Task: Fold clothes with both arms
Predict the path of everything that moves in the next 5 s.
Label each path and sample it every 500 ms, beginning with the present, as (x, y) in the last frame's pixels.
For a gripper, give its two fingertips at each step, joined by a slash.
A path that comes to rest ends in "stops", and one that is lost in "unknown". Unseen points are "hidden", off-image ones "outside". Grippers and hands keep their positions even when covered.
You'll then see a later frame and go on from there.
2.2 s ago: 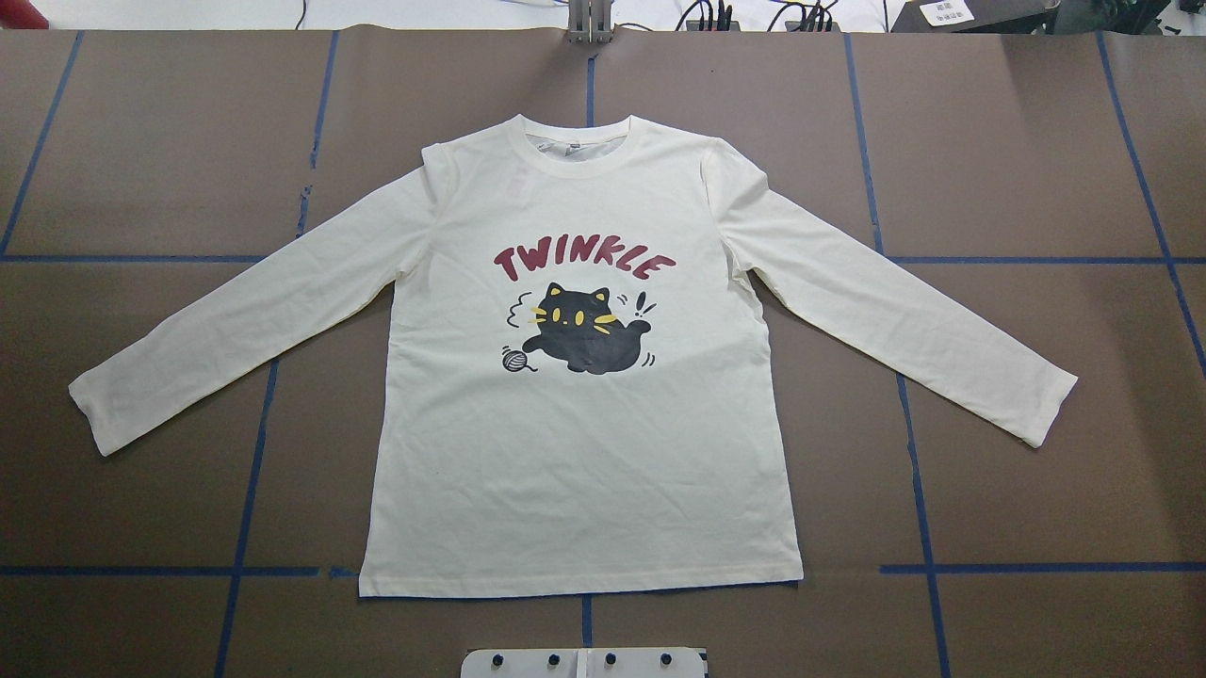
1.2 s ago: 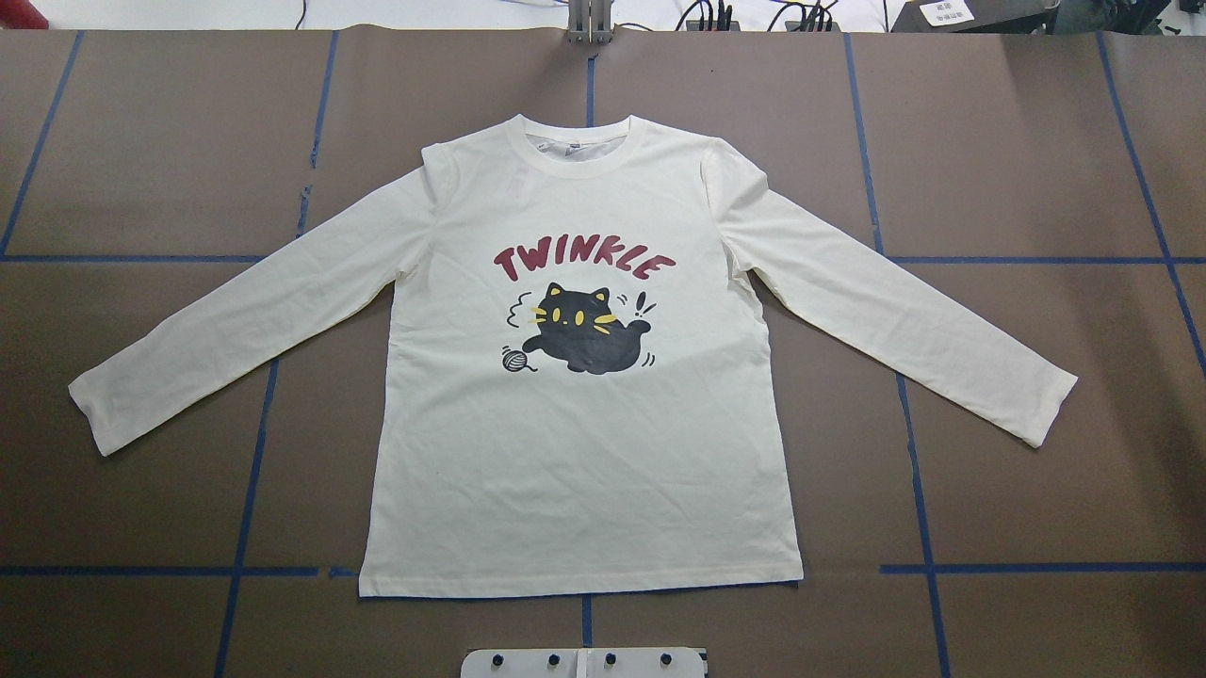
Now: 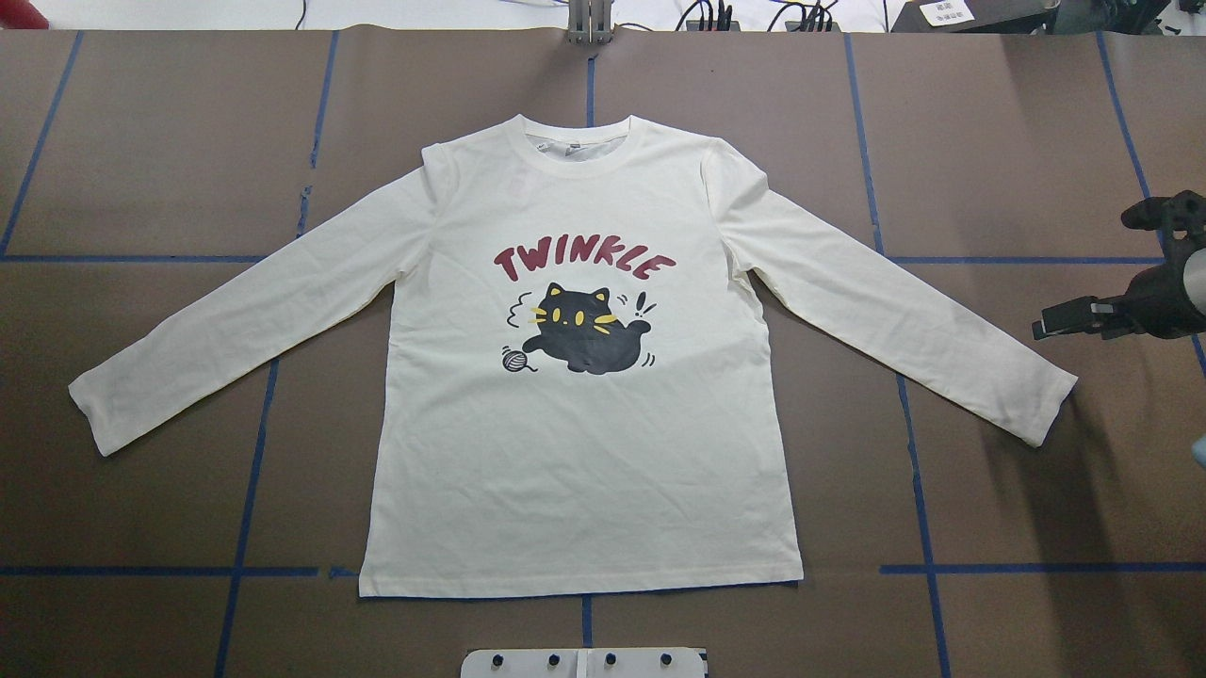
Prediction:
white long-sleeve cat shirt: (575, 356) (575, 356) (575, 356) (575, 356) (575, 356) (574, 356) (573, 356) (565, 353) (549, 353) (537, 355) (533, 356)
robot's right gripper: (1019, 346)/(1082, 344) (1017, 374)/(1082, 375) (1021, 388)/(1087, 390) (1020, 396)/(1086, 398) (1022, 400)/(1080, 401) (1035, 403)/(1057, 403) (1027, 390)/(1028, 390) (933, 320)/(934, 320) (755, 193)/(756, 193) (555, 94)/(557, 95) (452, 209)/(454, 209)

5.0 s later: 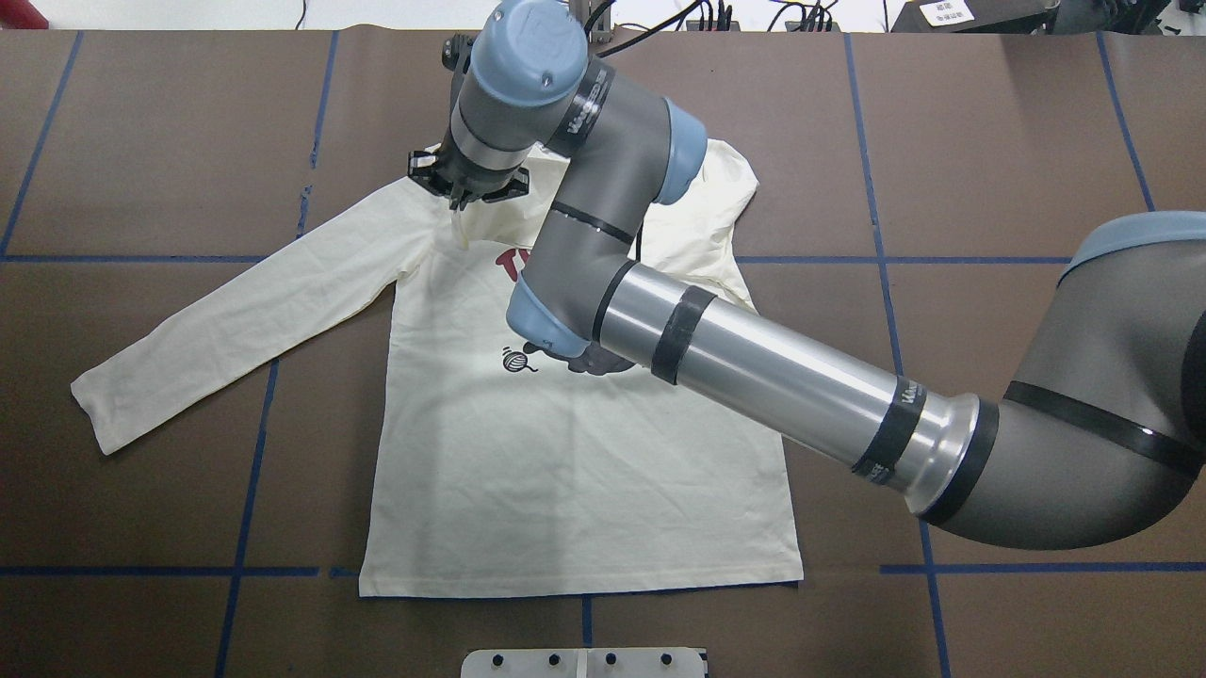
robot's left gripper: outside outside outside outside outside outside/(33, 304) (44, 393)/(113, 364) (53, 415)/(122, 386) stops
robot's right gripper: (456, 199)/(458, 199) (429, 234)/(431, 234) (374, 187)/(423, 194) (392, 183)/(467, 198) (551, 204)/(625, 211) (734, 201)/(808, 200) (827, 195)/(900, 189) stops

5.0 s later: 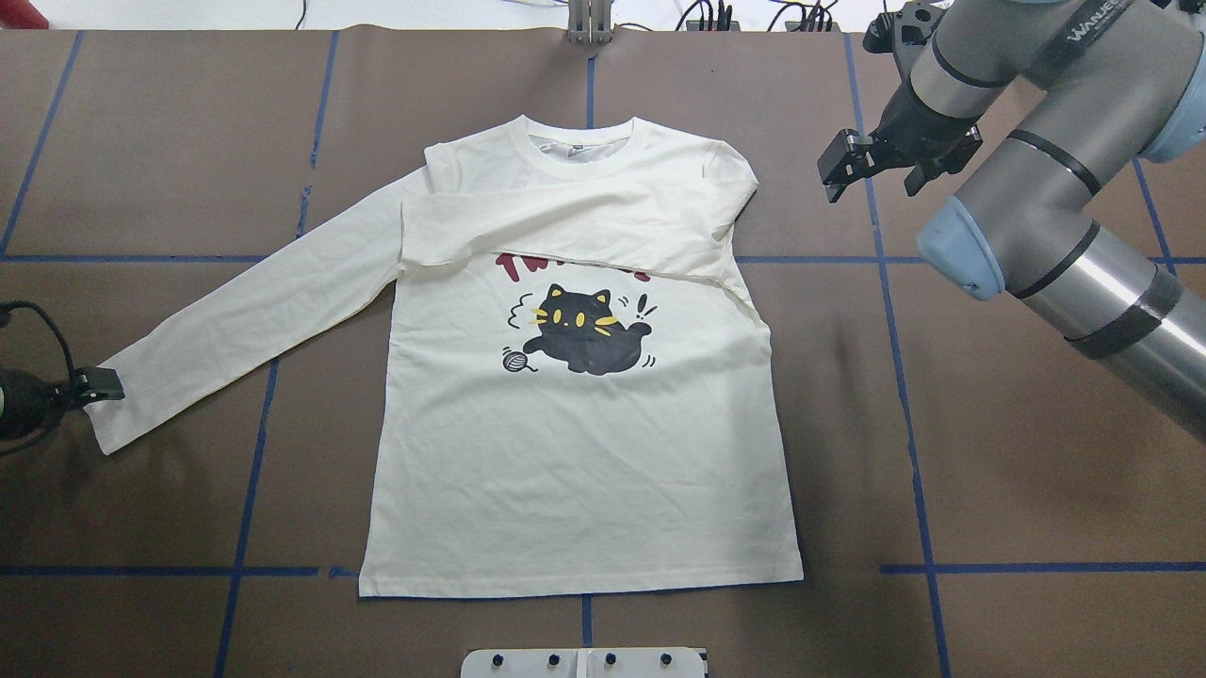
white long-sleeve cat shirt: (533, 358) (533, 358) (533, 358) (533, 358) (537, 358) (547, 357) (561, 354) (578, 356) (582, 361) stops
robot's left gripper: (56, 419)/(117, 394) (70, 417)/(114, 399) (85, 412)/(110, 402) (99, 407)/(107, 404) (127, 400)/(129, 399) (201, 311)/(203, 311) (315, 168)/(317, 167) (503, 53)/(506, 53) (641, 97)/(644, 96) (731, 167)/(737, 164) (694, 193)/(758, 173)
robot's right gripper: (831, 197)/(902, 190) (830, 196)/(902, 190) (831, 196)/(903, 189) (832, 194)/(904, 188) (858, 203)/(931, 197) (938, 234)/(1013, 230) (1009, 265)/(1085, 263) (1025, 271)/(1101, 271) (1024, 269)/(1100, 269) (1019, 266)/(1094, 267) (1003, 259)/(1077, 259)

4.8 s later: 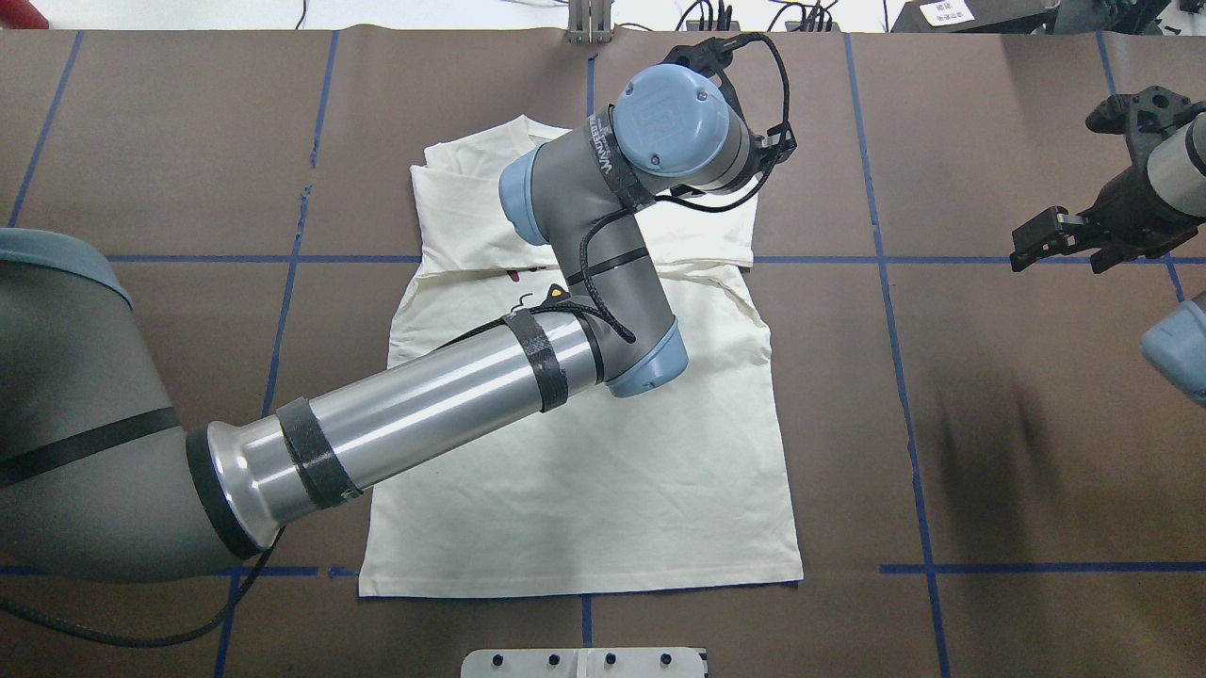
robot's left gripper: (717, 185)/(766, 168) (629, 214)/(696, 199) (472, 237)/(542, 239) (323, 267)/(396, 281) (301, 281)/(375, 296) (309, 279)/(382, 295) (310, 280)/(383, 295) (310, 279)/(384, 294) (308, 285)/(382, 299) (332, 382)/(406, 369) (341, 523)/(414, 498)
robot's right gripper: (1011, 262)/(1086, 262) (963, 265)/(1037, 269) (857, 335)/(930, 344) (770, 462)/(843, 475) (742, 547)/(815, 560) (748, 555)/(821, 568) (752, 559)/(817, 570) (780, 561)/(786, 562) (781, 547)/(783, 548) (773, 533)/(775, 533) (765, 525)/(767, 526)

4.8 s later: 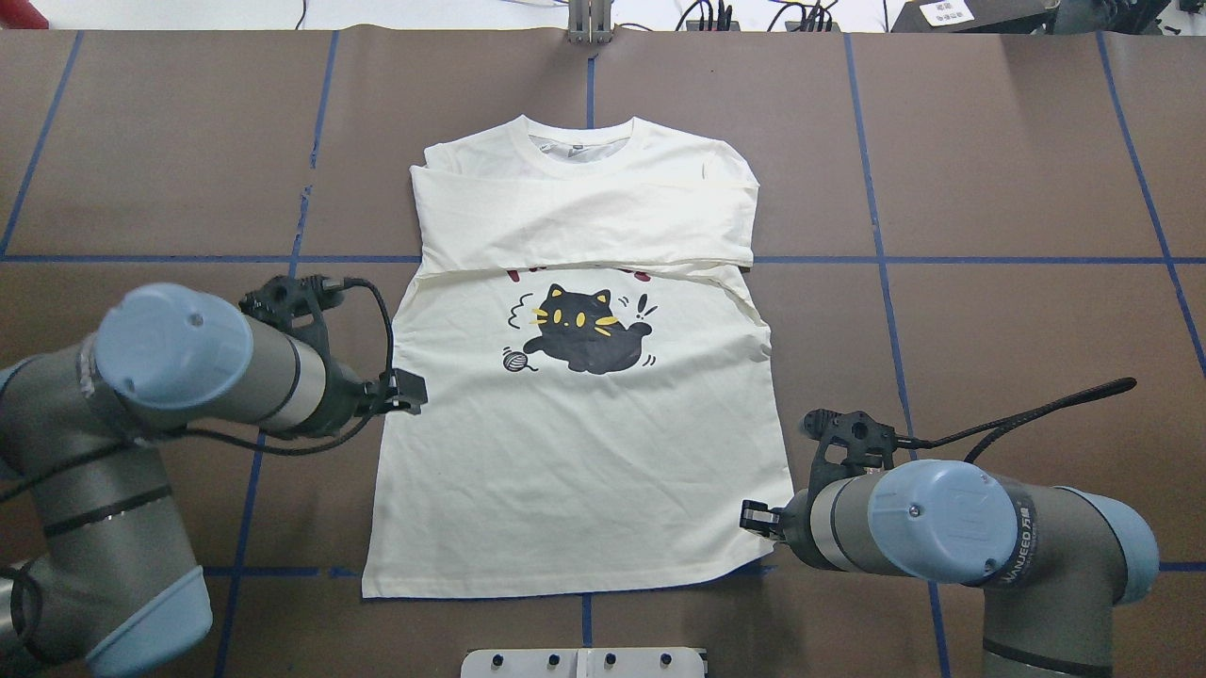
white long-sleeve cat shirt: (582, 365) (581, 364) (580, 363) (580, 363) (580, 363) (580, 362) (579, 374) (583, 431) (582, 441) (580, 395) (580, 343)
robot's left gripper: (344, 477)/(417, 454) (339, 563)/(409, 539) (342, 576)/(403, 556) (351, 586)/(399, 570) (367, 582)/(383, 576) (374, 579)/(376, 578) (343, 591)/(344, 590) (343, 664)/(345, 664) (346, 662)/(348, 661) (339, 500)/(341, 499) (340, 349)/(342, 348)
robot's right gripper: (767, 528)/(769, 528) (766, 518)/(769, 519) (768, 513)/(770, 514) (768, 511)/(770, 512) (770, 505)/(772, 506) (772, 504)/(774, 505) (798, 527)/(800, 528) (846, 606)/(848, 606) (839, 556)/(842, 557) (816, 381)/(819, 382) (781, 279)/(783, 280)

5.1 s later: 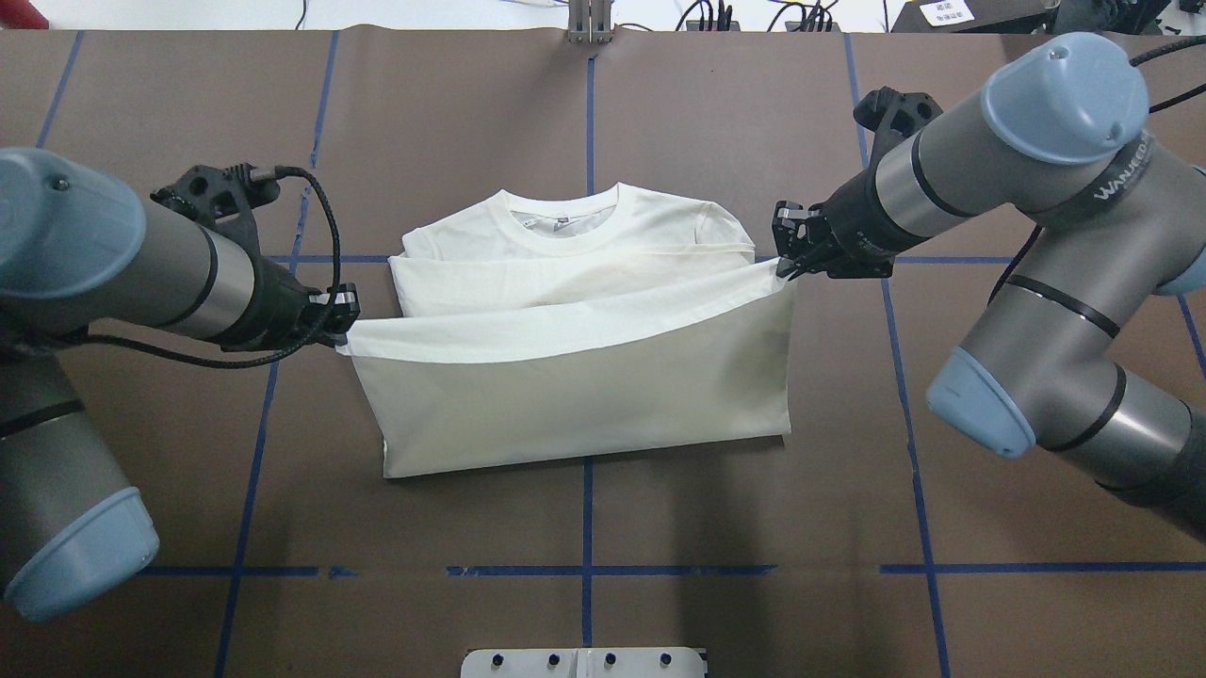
white long-sleeve cat shirt: (580, 333) (582, 316) (580, 306) (579, 301) (579, 304) (579, 305) (579, 305) (579, 305) (579, 305) (579, 305) (597, 317)
robot's left gripper: (339, 332)/(340, 331) (358, 269)/(359, 268) (362, 224)/(363, 224) (372, 205)/(373, 205) (380, 195)/(384, 194) (345, 198)/(400, 180) (325, 197)/(395, 175) stops
robot's right gripper: (781, 267)/(783, 268) (771, 215)/(773, 216) (758, 189)/(760, 189) (749, 183)/(750, 184) (734, 183)/(757, 192) (723, 186)/(781, 207) (741, 267)/(803, 286) (737, 327)/(799, 343) (726, 362)/(782, 375) (741, 376)/(757, 379) (766, 392)/(769, 392)

